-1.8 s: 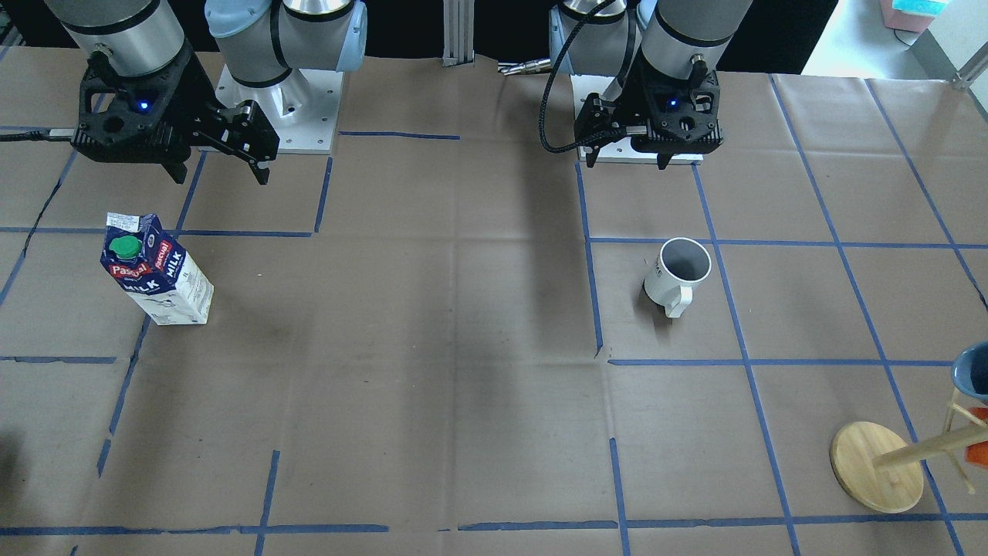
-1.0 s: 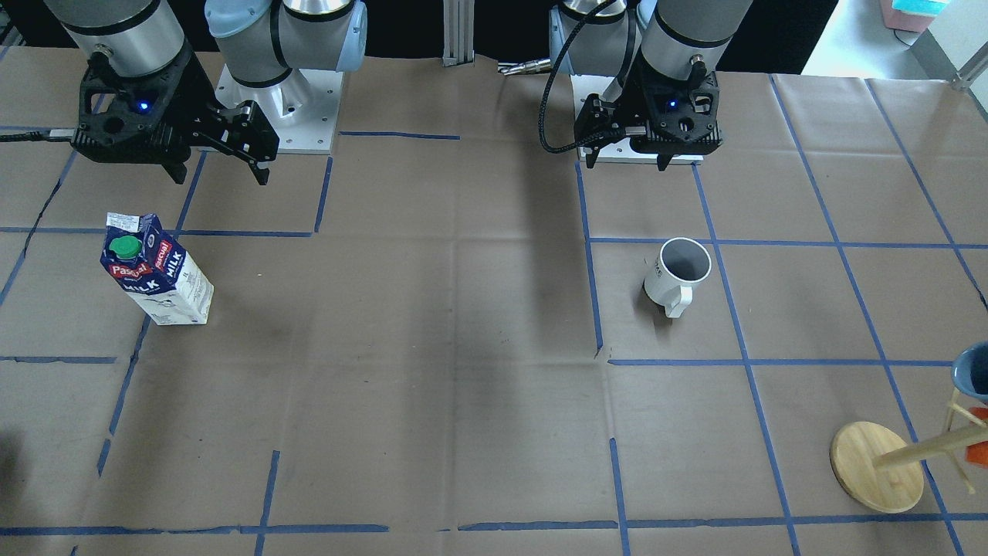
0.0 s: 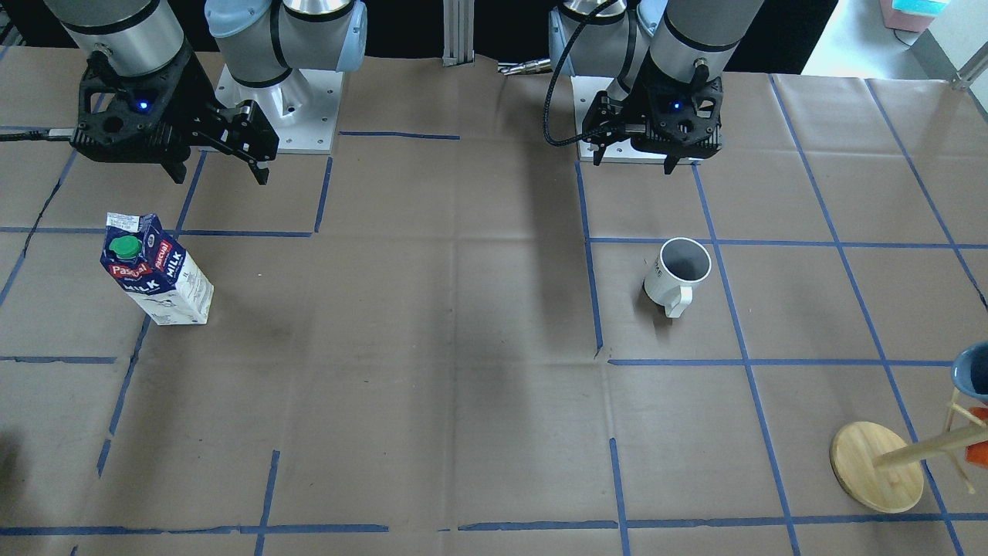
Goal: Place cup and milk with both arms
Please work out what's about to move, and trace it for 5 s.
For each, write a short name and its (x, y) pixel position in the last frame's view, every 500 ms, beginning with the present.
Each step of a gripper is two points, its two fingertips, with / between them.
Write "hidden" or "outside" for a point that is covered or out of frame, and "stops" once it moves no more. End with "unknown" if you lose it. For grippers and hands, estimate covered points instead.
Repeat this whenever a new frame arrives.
white mug: (676, 276) (676, 276) (676, 276) (676, 276) (676, 276) (675, 277) (647, 290) (619, 303) (591, 317) (546, 363) (500, 410)
robot's left gripper: (662, 170)/(599, 161) (704, 201)/(644, 192) (739, 247)/(685, 239) (733, 268)/(682, 260) (723, 275)/(676, 267) (705, 276)/(684, 272) (698, 275)/(696, 275) (676, 282)/(674, 282) (622, 309)/(620, 309) (550, 368)/(548, 368) (509, 414)/(507, 415)

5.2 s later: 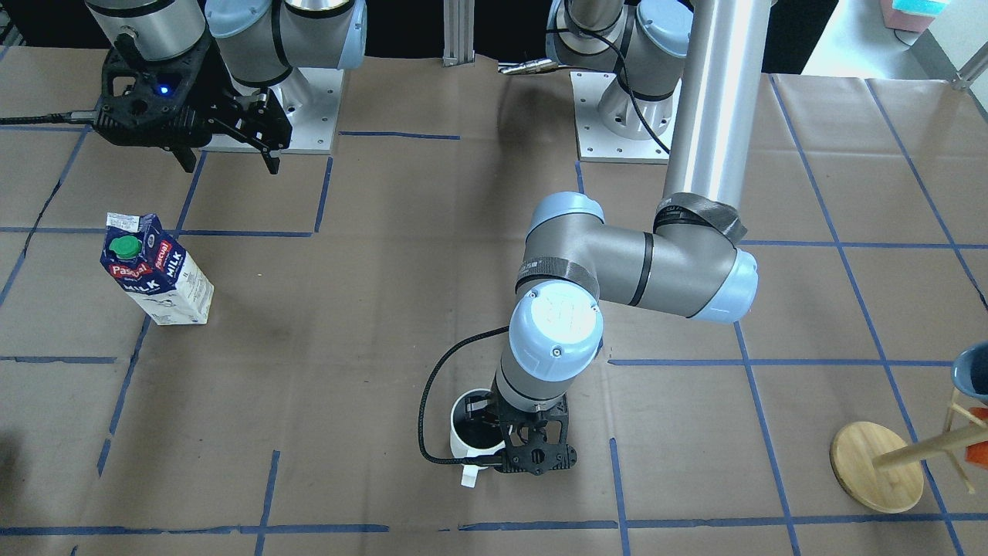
milk carton with green cap: (157, 272) (157, 272) (157, 272) (157, 272) (157, 272) (157, 272) (157, 272) (149, 280) (139, 289) (143, 303) (212, 339)
robot's left gripper: (506, 428)/(503, 428) (507, 437)/(503, 437) (523, 433)/(494, 434) (565, 375)/(496, 378) (636, 200)/(562, 197) (686, 115)/(616, 115) (689, 117)/(621, 118) (686, 113)/(618, 114) (674, 121)/(609, 121) (674, 111)/(610, 112) (676, 110)/(612, 110)
robot's right gripper: (272, 169)/(196, 167) (272, 170)/(196, 168) (264, 171)/(186, 172) (224, 166)/(146, 167) (135, 165)/(60, 169) (147, 211)/(78, 211) (166, 253)/(104, 255) (164, 261)/(109, 262) (149, 264)/(108, 265) (133, 264)/(92, 265) (153, 267)/(108, 268)

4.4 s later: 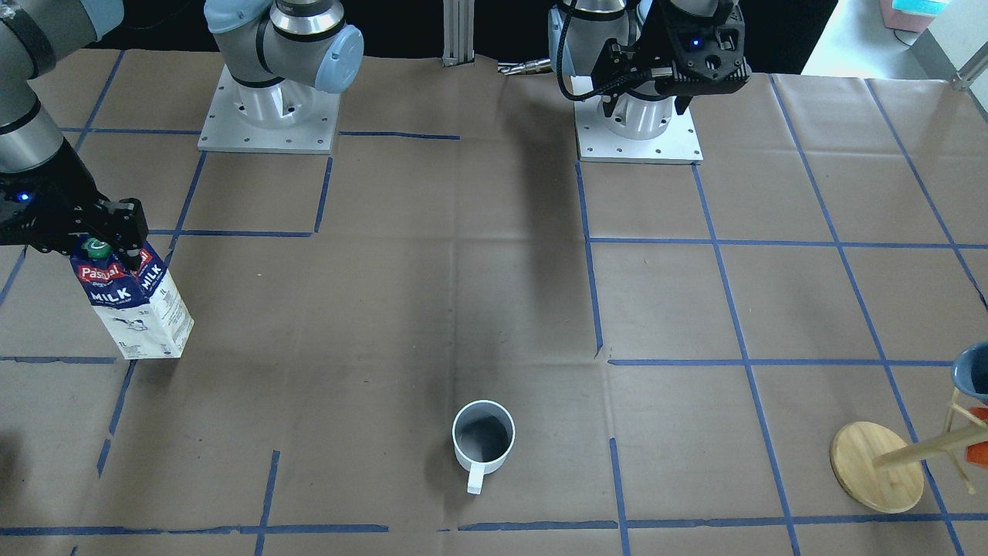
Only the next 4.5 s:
milk carton with green cap: (131, 297) (200, 333) (270, 369) (339, 405) (384, 432) (404, 448) stops
robot's left gripper: (674, 112)/(609, 113) (676, 110)/(612, 110) (678, 109)/(613, 109) (688, 110)/(620, 110) (696, 119)/(626, 118) (706, 108)/(632, 103) (706, 105)/(632, 100) (703, 99)/(630, 94) (703, 98)/(630, 93) (712, 102)/(640, 98)
robot's right gripper: (135, 265)/(94, 266) (146, 262)/(102, 264) (216, 306)/(169, 307) (342, 379)/(299, 377) (405, 425)/(366, 419) (424, 429)/(376, 422) (413, 406)/(338, 405) (281, 290)/(201, 296) (259, 181)/(182, 182) (276, 171)/(202, 166)

